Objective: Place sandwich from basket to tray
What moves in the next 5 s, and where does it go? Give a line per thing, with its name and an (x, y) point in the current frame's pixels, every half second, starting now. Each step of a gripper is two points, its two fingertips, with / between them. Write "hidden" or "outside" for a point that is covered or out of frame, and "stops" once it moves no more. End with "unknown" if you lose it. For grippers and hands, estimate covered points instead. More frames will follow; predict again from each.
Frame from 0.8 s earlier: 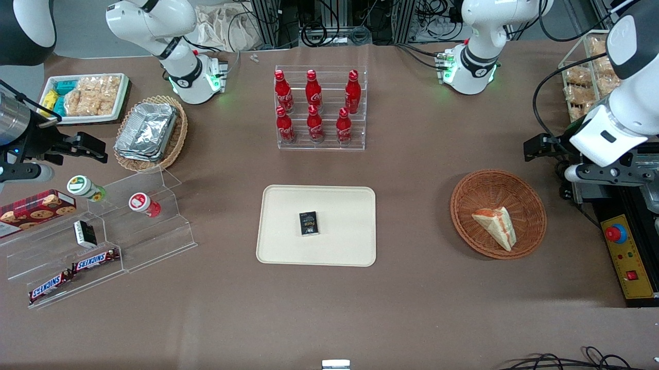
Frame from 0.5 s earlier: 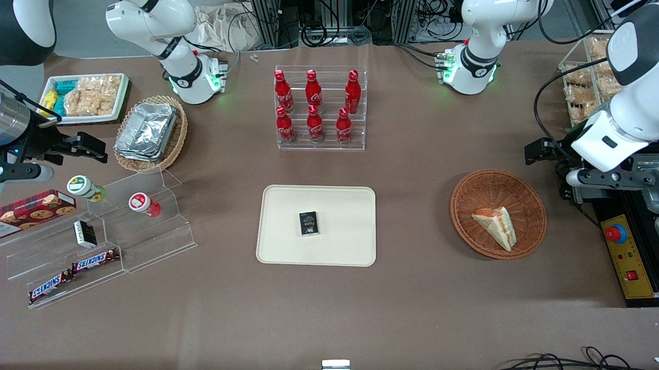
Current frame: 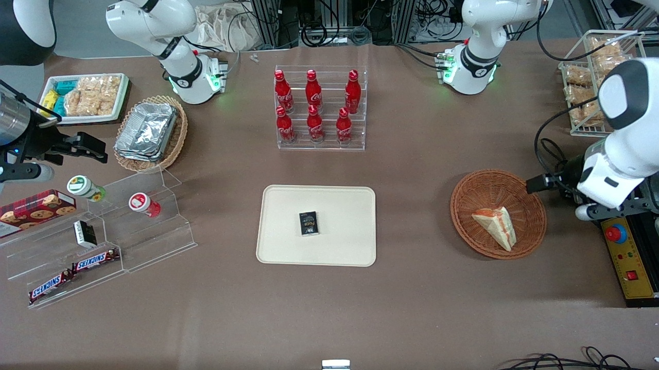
gripper: (529, 196)/(564, 191) (515, 221)/(537, 204) (507, 229)/(525, 208) (499, 230)/(517, 210) (495, 232)/(511, 214) (496, 230)/(502, 223) (512, 227)/(516, 223) (445, 217)/(451, 214) (377, 221)/(383, 220) (362, 224)/(367, 223) (357, 229)/(374, 226)

